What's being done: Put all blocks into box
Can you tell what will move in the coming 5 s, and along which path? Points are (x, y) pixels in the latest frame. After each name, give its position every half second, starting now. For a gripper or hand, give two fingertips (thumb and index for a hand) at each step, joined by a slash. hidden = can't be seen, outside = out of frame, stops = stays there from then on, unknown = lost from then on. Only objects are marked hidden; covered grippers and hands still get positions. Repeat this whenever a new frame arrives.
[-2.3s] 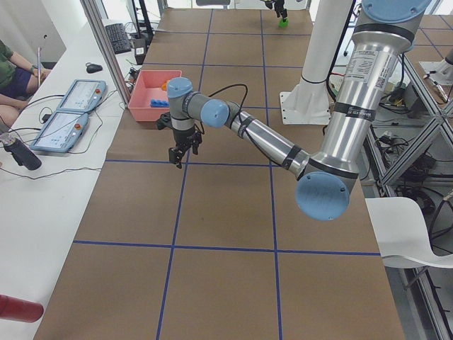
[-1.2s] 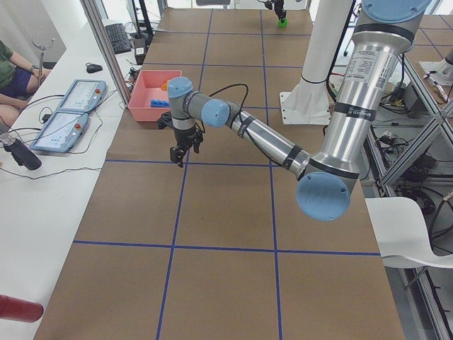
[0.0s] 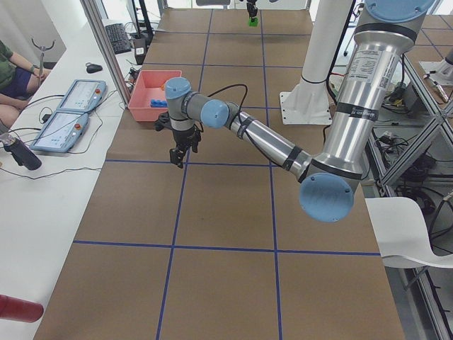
green block: (253, 22) (234, 24) (215, 26) (197, 32) (181, 48) (166, 65) (164, 81) (164, 98) (166, 95) stops
robot's left gripper: (181, 168)/(195, 154) (180, 189)/(191, 171) (176, 210)/(187, 190) (189, 232)/(199, 208) (192, 234)/(201, 209) (193, 234)/(201, 210) (194, 230)/(202, 206) (194, 230)/(202, 206) (194, 233)/(202, 208) (196, 245)/(204, 219) (195, 245)/(203, 220)
robot's right gripper: (254, 21)/(252, 19) (229, 16)/(228, 14) (211, 17)/(211, 14) (195, 32)/(195, 29) (177, 49)/(178, 46) (164, 65)/(165, 62) (157, 81)/(159, 77) (158, 84)/(161, 78) (157, 79)/(161, 70) (164, 58)/(167, 49) (179, 33)/(181, 26)

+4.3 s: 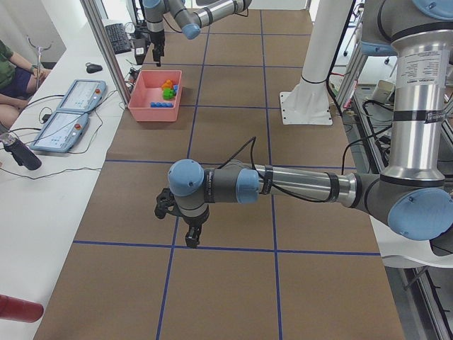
hand on the left: (30, 101)/(27, 107) (30, 101)/(27, 107) (30, 101)/(27, 107) (30, 101)/(27, 107) (30, 100)/(27, 106) (30, 98)/(29, 103) (26, 99)/(27, 104) (20, 102)/(22, 108) (16, 105)/(19, 112) (20, 104)/(21, 110) (24, 103)/(24, 108)
hand on the right: (40, 72)/(43, 76) (39, 73)/(42, 77) (38, 73)/(42, 77) (39, 73)/(42, 77) (40, 73)/(43, 76) (43, 72)/(45, 75) (44, 70)/(47, 74) (45, 69)/(48, 72) stops
robot's left gripper: (197, 242)/(204, 216) (196, 246)/(204, 221) (195, 246)/(203, 221) (196, 251)/(205, 225) (202, 252)/(210, 226) (205, 252)/(213, 226) (207, 255)/(214, 229) stops
robot's right gripper: (160, 67)/(163, 58) (172, 43)/(174, 36) (194, 22)/(193, 15) (216, 10)/(213, 3) (234, 4)/outside stops

